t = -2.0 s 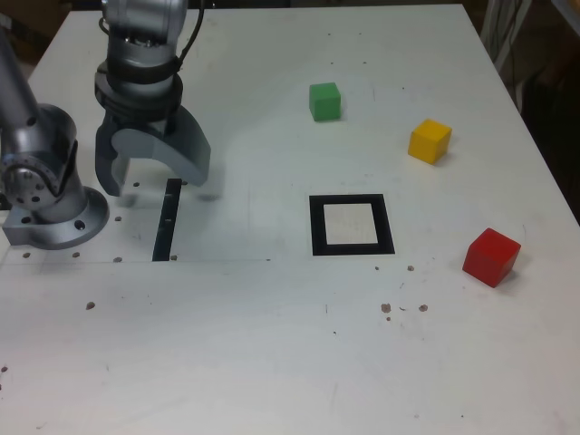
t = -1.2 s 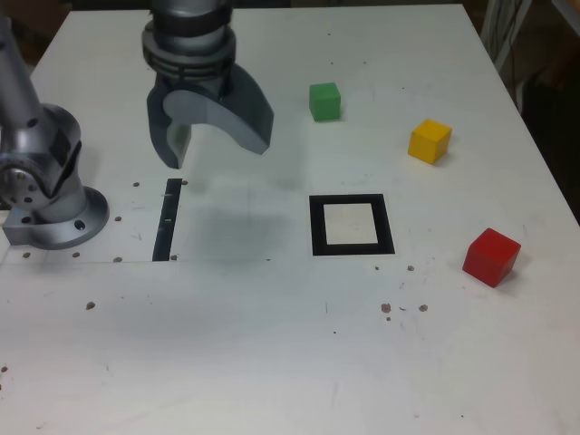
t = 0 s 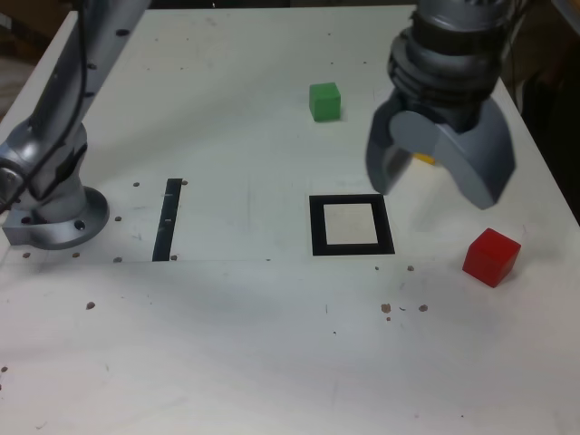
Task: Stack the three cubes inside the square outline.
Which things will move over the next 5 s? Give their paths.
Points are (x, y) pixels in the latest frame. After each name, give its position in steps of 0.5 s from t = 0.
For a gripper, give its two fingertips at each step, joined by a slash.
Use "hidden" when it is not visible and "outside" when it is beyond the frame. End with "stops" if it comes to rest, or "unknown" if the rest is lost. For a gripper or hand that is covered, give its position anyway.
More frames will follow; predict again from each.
red cube: (491, 257) (491, 257) (491, 257) (491, 257) (485, 256) (476, 240) (399, 192) (360, 187) (340, 195) (345, 202) (351, 210)
gripper: (492, 223)/(404, 183) (528, 253)/(444, 212) (524, 282)/(455, 241) (512, 290)/(460, 259) (496, 275)/(469, 259) (497, 266)/(473, 253) (419, 208)/(394, 195) (342, 199)/(318, 190) (356, 210)/(330, 205) (356, 222)/(332, 218) (387, 225)/(336, 217)

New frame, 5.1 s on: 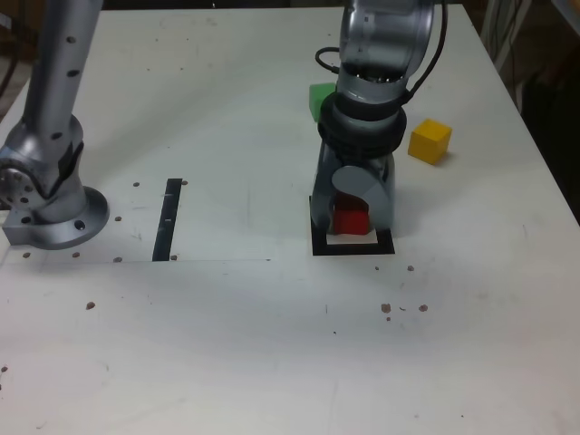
yellow cube: (430, 141) (430, 141) (430, 141) (430, 141) (429, 142) (424, 141) (401, 138) (368, 135) (342, 137) (345, 160) (348, 183)
gripper: (397, 228)/(334, 217) (405, 174)/(325, 159) (452, 117)/(376, 94) (457, 150)/(393, 121) (452, 162)/(403, 139) (434, 164)/(403, 149) (423, 155)/(404, 147) (402, 102)/(380, 97) (345, 157)/(321, 153) (351, 185)/(329, 180) (355, 198)/(332, 194)

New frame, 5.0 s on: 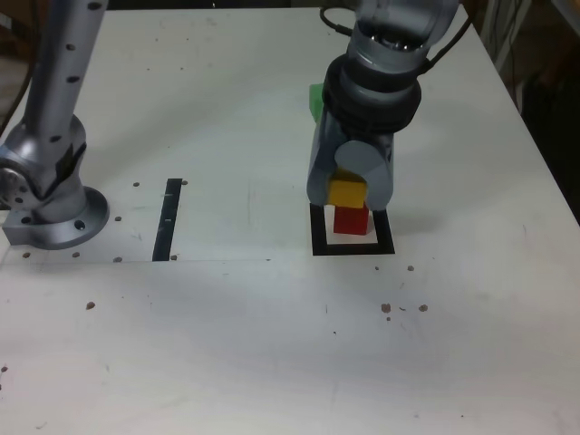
green cube: (324, 101) (324, 101) (324, 101) (324, 101) (324, 101) (324, 101) (324, 101) (324, 101) (321, 100) (327, 73) (331, 91)
gripper: (355, 198)/(332, 194) (366, 199)/(337, 193) (409, 207)/(333, 191) (404, 142)/(318, 131) (323, 78)/(254, 70) (348, 90)/(288, 82) (352, 110)/(304, 104) (338, 113)/(306, 110) (325, 110)/(309, 108) (334, 79)/(315, 77) (356, 82)/(333, 78)

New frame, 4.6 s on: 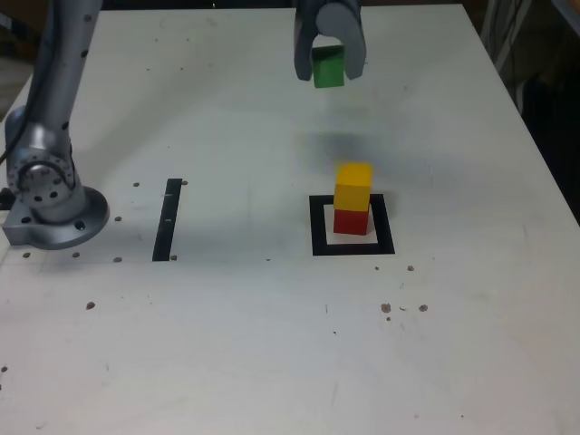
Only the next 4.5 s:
green cube: (328, 66) (332, 97) (336, 127) (349, 150) (352, 160) (359, 164) stops
gripper: (338, 77)/(318, 74) (354, 94)/(330, 89) (352, 143)/(324, 135) (357, 158)/(336, 153) (398, 179)/(334, 161) (413, 156)/(328, 134) (321, 121)/(232, 97) (229, 161)/(144, 142) (184, 201)/(104, 181) (199, 217)/(120, 201)

